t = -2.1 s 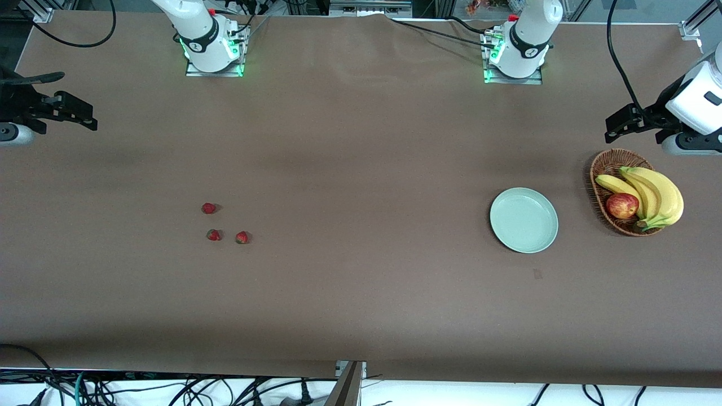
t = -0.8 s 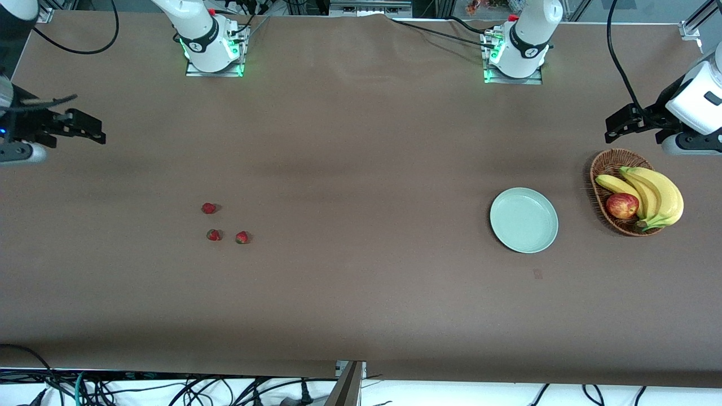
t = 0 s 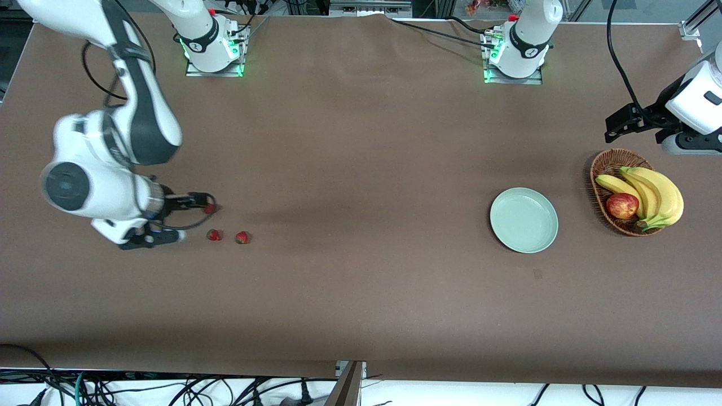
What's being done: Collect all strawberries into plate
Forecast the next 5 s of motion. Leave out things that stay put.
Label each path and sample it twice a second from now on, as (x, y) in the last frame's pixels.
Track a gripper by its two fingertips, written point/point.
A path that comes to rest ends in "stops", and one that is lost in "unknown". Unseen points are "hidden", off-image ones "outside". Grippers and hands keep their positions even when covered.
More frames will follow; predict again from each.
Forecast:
red strawberry: (243, 238) (243, 238) (243, 238) (243, 238) (256, 235) hidden hidden hidden hidden hidden (419, 197)
robot's left gripper: (608, 138)/(654, 138) (608, 138)/(654, 138) (608, 138)/(654, 138) (608, 138)/(654, 138) (608, 138)/(654, 138) (608, 138)/(654, 138) (607, 137)/(654, 137) (602, 136)/(647, 137) (599, 133)/(644, 134) (554, 128)/(595, 133) (486, 174)/(520, 178)
robot's right gripper: (164, 209)/(199, 204) (213, 229)/(243, 227) (225, 238)/(254, 236) (232, 238)/(251, 237) (242, 238)/(252, 237) (304, 224)/(314, 225) (372, 201)/(382, 203) (403, 190)/(412, 191) (391, 201)/(415, 204) (334, 222)/(365, 223) (264, 236)/(297, 232)

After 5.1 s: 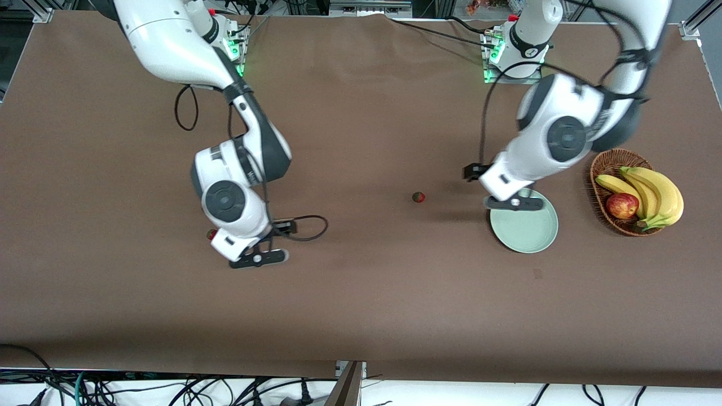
red strawberry: (419, 197) hidden hidden hidden hidden hidden hidden hidden hidden hidden (521, 238)
robot's left gripper: (470, 178)/(503, 180) (415, 188)/(444, 183) (408, 197)/(434, 192) (417, 200)/(428, 198) (433, 198)/(444, 197) (490, 206)/(502, 210) (526, 216)/(536, 223) (523, 220)/(534, 230) (513, 213)/(535, 234) (495, 198)/(522, 213) (435, 194)/(467, 193)
robot's right gripper: (252, 238)/(285, 234) (205, 241)/(237, 235) (193, 244)/(224, 237) (198, 245)/(224, 238) (208, 239)/(218, 237) (242, 234)/(252, 233) (341, 215)/(350, 216) (403, 197)/(412, 198) (413, 198)/(429, 200) (377, 217)/(407, 221) (286, 223)/(319, 223)

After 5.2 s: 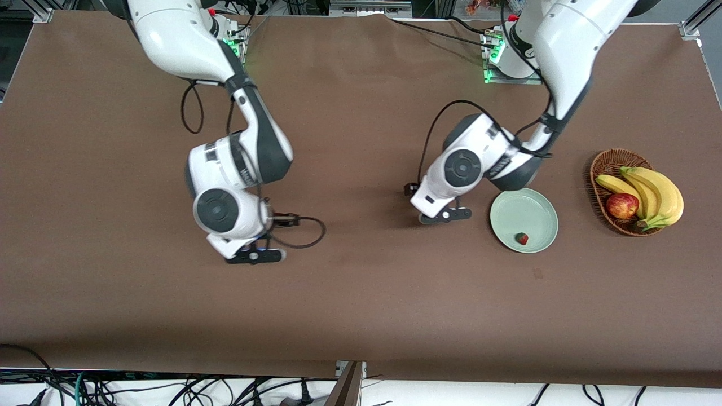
red strawberry: hidden hidden hidden hidden hidden hidden hidden (410, 201) (420, 198) hidden (425, 208)
robot's left gripper: (413, 192)/(443, 188) (406, 197)/(433, 193) (413, 195)/(425, 193) (436, 191)/(446, 189) (492, 196)/(503, 199) (521, 206)/(530, 211) (521, 210)/(532, 218) (516, 205)/(540, 222) (514, 198)/(540, 213) (500, 195)/(528, 207) (444, 194)/(475, 195)
robot's right gripper: (251, 224)/(285, 223) (184, 229)/(216, 225) (181, 216)/(211, 213) (188, 210)/(216, 208) (199, 208)/(211, 208) (234, 218)/(247, 218) (348, 210)/(360, 213) (409, 198)/(421, 199) (413, 200)/(433, 200) (381, 216)/(412, 218) (302, 226)/(335, 224)

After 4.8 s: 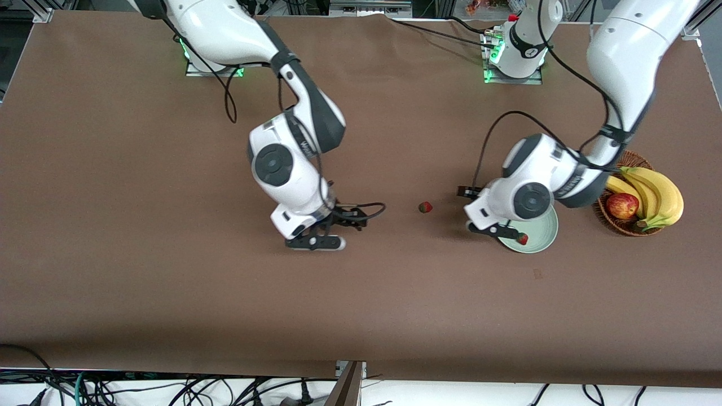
red strawberry: (425, 208) hidden hidden hidden hidden hidden hidden (531, 232) stops
robot's left gripper: (464, 192)/(495, 197) (412, 198)/(441, 196) (411, 207)/(439, 206) (421, 206)/(433, 206) (458, 198)/(471, 198) (517, 207)/(530, 213) (525, 211)/(544, 224) (547, 200)/(578, 218) (611, 172)/(654, 189) (614, 153)/(663, 161) (606, 144)/(652, 147)
robot's right gripper: (324, 227)/(357, 228) (237, 221)/(272, 216) (132, 201)/(174, 198) (89, 151)/(136, 148) (56, 116)/(105, 115) (66, 110)/(115, 108) (67, 113)/(116, 111) (61, 116)/(111, 114) (62, 117)/(112, 116) (65, 121)/(115, 119) (68, 121)/(117, 119)

